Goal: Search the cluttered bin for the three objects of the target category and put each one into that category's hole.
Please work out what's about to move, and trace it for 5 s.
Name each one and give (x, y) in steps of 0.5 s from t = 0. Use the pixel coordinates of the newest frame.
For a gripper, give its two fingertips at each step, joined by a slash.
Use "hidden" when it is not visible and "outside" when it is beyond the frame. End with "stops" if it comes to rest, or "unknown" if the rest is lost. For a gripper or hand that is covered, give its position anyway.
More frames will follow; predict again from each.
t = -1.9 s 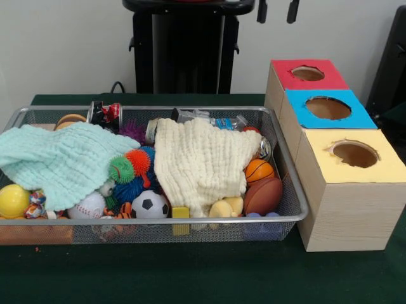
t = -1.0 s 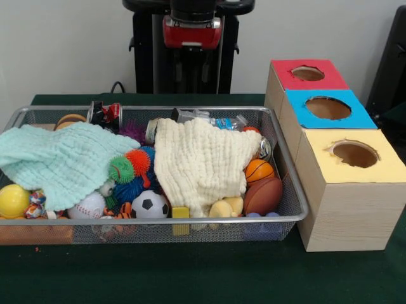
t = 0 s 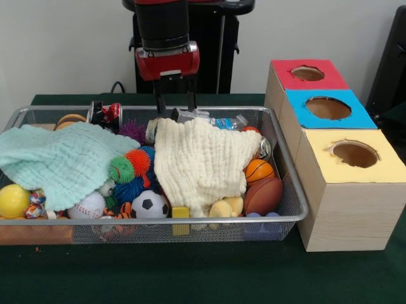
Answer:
gripper: (186, 109)/(164, 113) (198, 83)/(176, 88) (188, 101)/(166, 107) (177, 112)/(155, 118) (253, 108)/(232, 114) (312, 121)/(294, 127) (278, 125)/(256, 129) (218, 142)/(192, 145) (216, 198)/(191, 201) (244, 207)/(221, 211) (223, 207)/(218, 207)

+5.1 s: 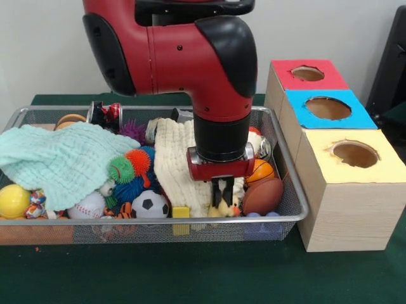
yellow plush duck: (224, 210) (226, 210) (257, 154) (297, 125) (324, 115) (318, 86) (297, 59) (289, 62) (294, 65) (294, 44) (301, 46)
gripper: (221, 207)/(220, 207) (225, 207)/(225, 207) (250, 156)/(250, 156) (294, 121)/(294, 121) (323, 108)/(323, 108) (325, 84)/(325, 84) (294, 50)/(294, 50) (283, 53)/(283, 53) (289, 57)/(289, 57) (289, 27)/(289, 27) (297, 37)/(297, 37)

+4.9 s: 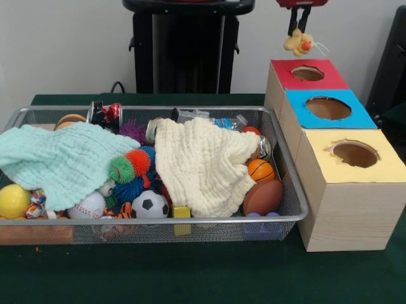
yellow plush duck: (299, 42) (310, 58) (308, 70) hidden hidden hidden hidden hidden hidden hidden hidden
gripper: (295, 35)/(295, 35) (308, 51)/(308, 51) (300, 68)/(300, 68) (311, 72)/(293, 73) (297, 45)/(277, 45) (246, 63)/(224, 62) (240, 113)/(216, 113) (177, 151)/(150, 151) (103, 188)/(74, 188) (136, 209)/(110, 210) (168, 221)/(143, 224)

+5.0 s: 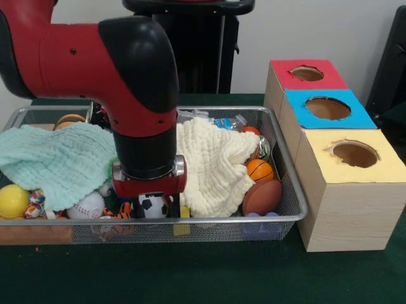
orange plush tiger: (116, 222) (116, 222) (116, 222) (116, 222) (116, 222) (116, 222) (116, 222) (116, 222) (115, 222) (119, 217) (140, 201)
small soccer ball: (150, 208) (150, 208) (150, 208) (150, 208) (150, 208) (150, 208) (150, 208) (147, 206) (152, 214) (156, 218) (171, 219)
yellow block: (181, 220) (181, 220) (181, 220) (181, 220) (181, 220) (181, 220) (181, 220) (181, 220) (182, 222) (187, 222) (204, 220)
gripper: (168, 221)/(143, 224) (165, 229)/(140, 232) (150, 215)/(124, 217) (137, 222)/(109, 223) (137, 221)/(110, 223) (137, 220)/(109, 222) (136, 216)/(109, 218) (129, 204)/(104, 206) (121, 239)/(95, 240) (107, 241)/(102, 241) (110, 236)/(110, 236)

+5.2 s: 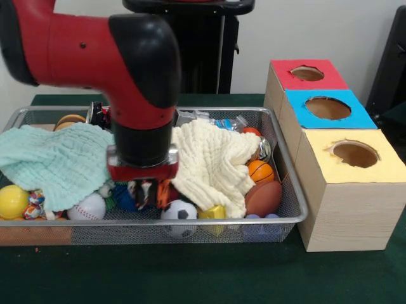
orange plush tiger: (151, 193) (251, 161) (281, 147) (275, 111) (274, 75) (279, 60) (277, 59) (277, 52) (270, 33) (272, 26) (296, 29)
cream cloth: (212, 165) (239, 168) (263, 169) (265, 163) (266, 160) (266, 161) (266, 161) (265, 162) stops
wooden three-hole sorting box: (334, 156) (334, 156) (335, 156) (336, 156) (340, 154) (345, 151) (344, 151) (342, 152) (334, 156) stops
gripper: (146, 203)/(145, 203) (250, 172)/(249, 173) (293, 158)/(292, 158) (275, 110)/(275, 110) (276, 73)/(275, 73) (284, 66)/(284, 66) (282, 67)/(282, 67) (283, 57)/(282, 57) (268, 37)/(268, 37) (273, 33)/(273, 33) (300, 35)/(300, 35)

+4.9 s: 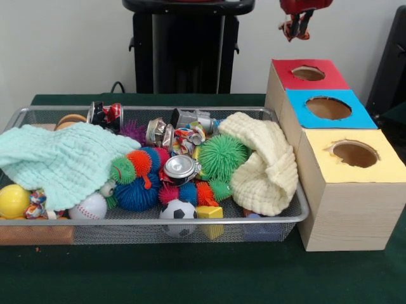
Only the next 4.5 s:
orange plush tiger: (296, 28) (299, 35) (302, 42) (302, 46) (304, 52) (305, 52) (307, 51) (314, 53) (313, 63) (306, 71)
gripper: (300, 35)/(300, 36) (301, 45)/(301, 45) (305, 50)/(304, 50) (306, 54)/(305, 54) (306, 63)/(306, 63) (306, 63)/(306, 63) (311, 60)/(311, 60) (319, 61)/(318, 61) (309, 77)/(309, 77) (306, 81)/(305, 81)

